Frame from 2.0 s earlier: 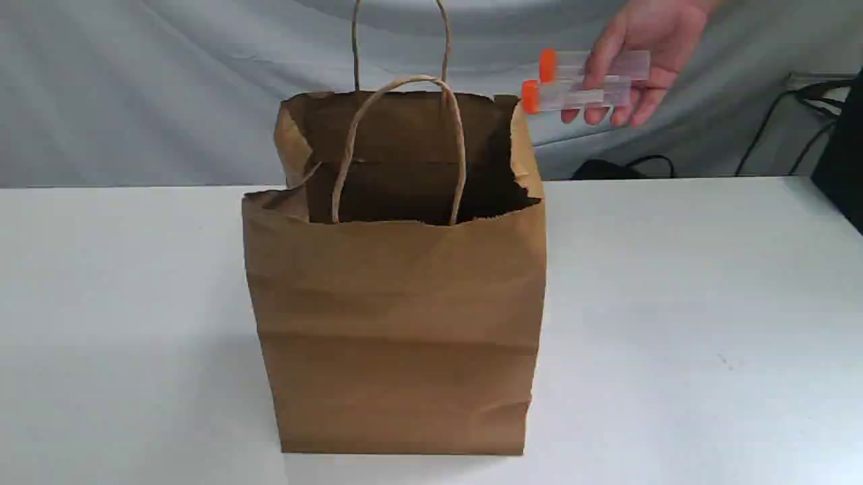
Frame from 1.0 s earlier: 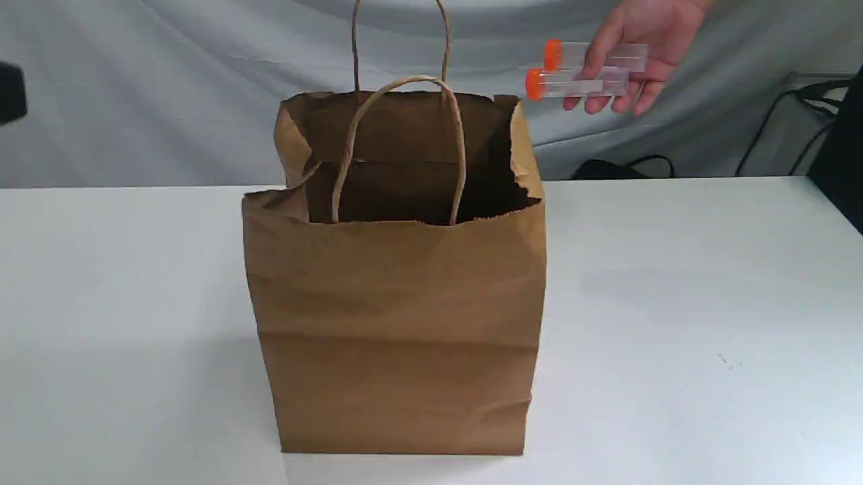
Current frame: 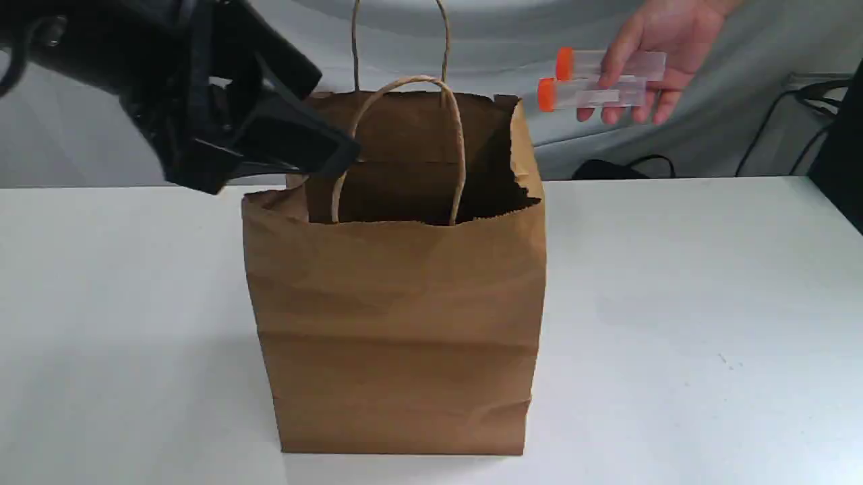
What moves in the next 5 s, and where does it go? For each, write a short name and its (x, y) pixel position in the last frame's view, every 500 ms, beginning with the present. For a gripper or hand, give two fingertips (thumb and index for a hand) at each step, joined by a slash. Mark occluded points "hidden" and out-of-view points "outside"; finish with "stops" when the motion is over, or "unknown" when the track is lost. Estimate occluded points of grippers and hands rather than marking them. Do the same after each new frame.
brown paper bag: (398, 269) (398, 269) (395, 268) (395, 269) (395, 269) (395, 269) (395, 269) (395, 269) (395, 269) (403, 266) (383, 259)
clear tube with orange cap: (611, 65) (614, 75) (601, 70) (603, 76) (605, 82) (607, 88) (600, 83) (593, 78) (596, 79) (591, 69) hidden
clear tube with orange cap: (591, 93) (595, 105) (583, 100) (584, 106) (585, 111) (587, 117) (579, 111) (572, 105) (575, 107) (569, 96) hidden
left gripper: (356, 152)/(318, 75) (421, 121)/(369, 44) (410, 128)/(378, 97) (411, 131)/(383, 102) (413, 133)/(387, 107) (414, 136)/(392, 112) (413, 141)/(393, 117) (413, 146)/(394, 123) (414, 147)/(395, 125) (416, 145)/(397, 123) (446, 71)/(430, 52)
right gripper: outside outside outside outside outside outside outside (458, 94)/(475, 92) (449, 124)/(467, 117) (451, 126)/(466, 119) (468, 119)/(481, 112)
human hand: (605, 85)/(583, 117) (610, 96)/(585, 128) (599, 92)/(572, 124) (600, 98)/(573, 129) (601, 104)/(574, 134) (603, 110)/(576, 139) (594, 104)/(568, 133) (586, 98)/(560, 128) (589, 101)/(563, 131) (583, 90)/(556, 119) (543, 37)/(518, 48)

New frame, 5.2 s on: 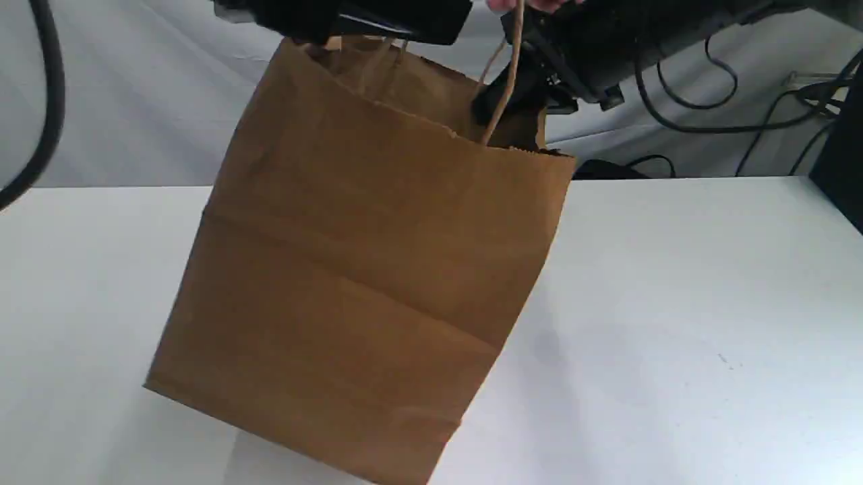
brown paper bag: (367, 256) (367, 258) (368, 260) (372, 269) (382, 284) (399, 288) stops
left gripper: (465, 22)/(452, 5) (465, 24)/(452, 6) (465, 26)/(452, 7) (451, 70)/(437, 50) (421, 162)/(405, 140) (413, 179)/(396, 158) (404, 176)/(380, 147) (378, 174)/(344, 132) (310, 164)/(263, 100) outside outside
right gripper: (479, 116)/(491, 108) (473, 116)/(486, 108) (467, 117)/(480, 108) (458, 119)/(472, 110) (450, 125)/(465, 116) (461, 139)/(475, 127) (462, 141)/(476, 128) (468, 131)/(481, 116) (489, 89)/(502, 75) outside outside
human hand: (519, 7)/(495, 5) (625, 33)/(614, 38) (732, 60)/(733, 70) (796, 75)/(805, 89) outside outside outside outside outside outside outside

